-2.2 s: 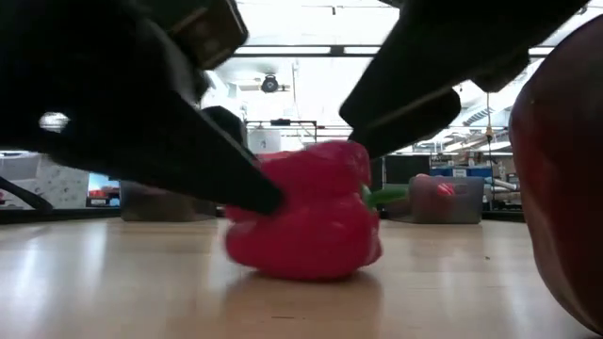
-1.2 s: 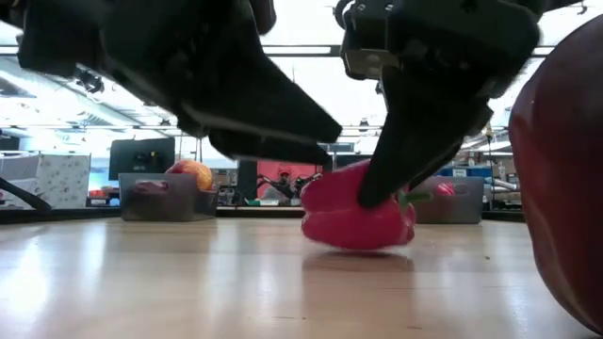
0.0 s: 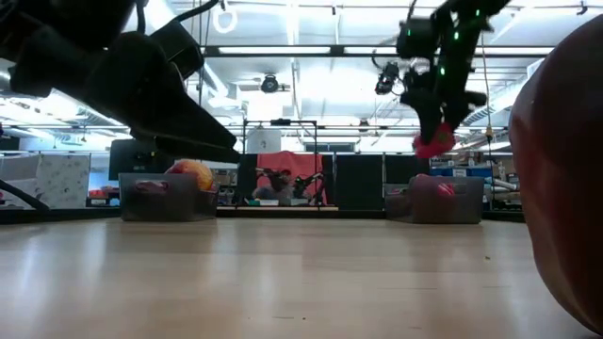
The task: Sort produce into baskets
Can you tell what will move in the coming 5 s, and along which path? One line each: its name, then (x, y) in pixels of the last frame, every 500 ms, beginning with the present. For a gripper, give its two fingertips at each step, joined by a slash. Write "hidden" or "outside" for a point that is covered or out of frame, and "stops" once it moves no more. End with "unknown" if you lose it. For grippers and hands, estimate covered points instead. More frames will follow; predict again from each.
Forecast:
red bell pepper: (434, 141) (446, 161) (451, 169) stops
robot's left gripper: (240, 158)/(235, 142) (239, 164)/(234, 153) (242, 162)/(237, 150) (252, 139)/(240, 116) (256, 93)/(236, 50) (312, 85)/(305, 35) (338, 98)/(340, 58) (330, 95)/(333, 32) (319, 81)/outside (317, 80)/outside (441, 70)/outside
robot's right gripper: (425, 143)/(442, 140) (445, 182)/(466, 178) (426, 155)/(451, 156) (415, 95)/(435, 113) (423, 60)/(439, 100) (441, 9)/(446, 83) outside/(461, 20) outside outside/(559, 21) outside/(550, 67) outside

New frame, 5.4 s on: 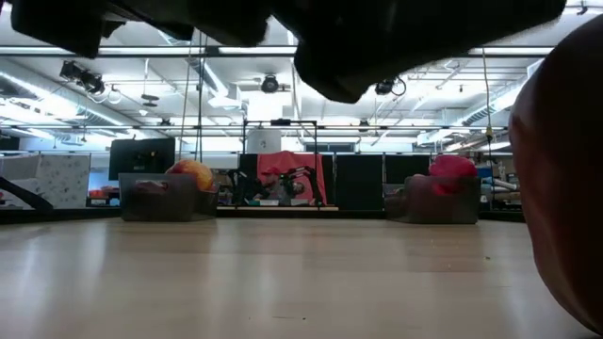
dark red apple: (575, 174) (575, 174) (573, 178) (475, 165) (354, 148) (232, 131) (188, 135) (168, 158) (167, 184) (167, 189) (167, 189)
robot's left gripper: outside (536, 99)/outside outside (595, 180)/outside (368, 110)/(386, 79) (226, 128)/(238, 116) (195, 128)/(216, 125) (174, 159)/(196, 157) (176, 158)/(201, 158) (207, 130)/(219, 122) (228, 85)/(228, 79)
robot's right gripper: outside outside outside outside outside/(574, 24) (481, 174)/(523, 156) (441, 183)/(474, 153) (409, 158)/(437, 129) (406, 167)/(432, 139) (310, 161)/(326, 149) (285, 64)/(285, 65)

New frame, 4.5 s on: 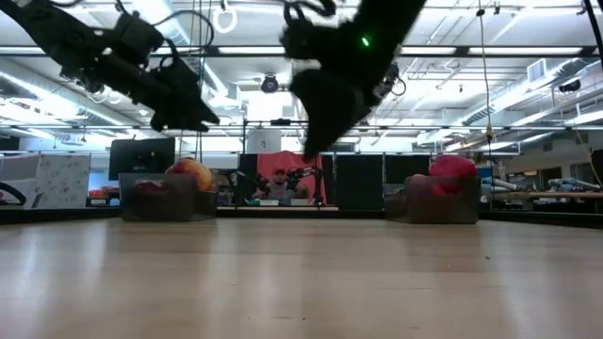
robot's left gripper: (207, 130)/(219, 122) (228, 85)/(228, 79) (214, 101)/(212, 96) (201, 82)/(199, 76) (190, 67)/(187, 61) (145, 43)/(140, 37) (141, 34)/(136, 27) (148, 51)/(143, 44) (144, 51)/(140, 44) (153, 66)/(149, 59) (158, 86)/(153, 79)
robot's right gripper: (310, 161)/(326, 149) (285, 64)/(285, 65) (348, 69)/(348, 70) (397, 63)/(397, 64) (402, 45)/(401, 45) (407, 41)/(407, 42) (433, 24)/(432, 25) (454, 43)/(453, 44) (483, 51)/(483, 51) (477, 69)/(476, 70) (476, 75)/(475, 77)

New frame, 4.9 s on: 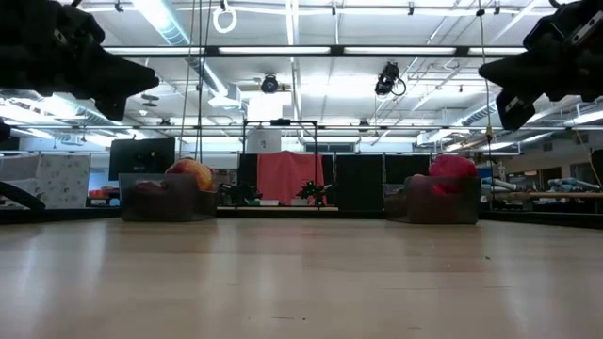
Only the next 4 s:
robot's left gripper: (156, 80)/(152, 73) (158, 92)/(153, 86) (159, 83)/(154, 76) stops

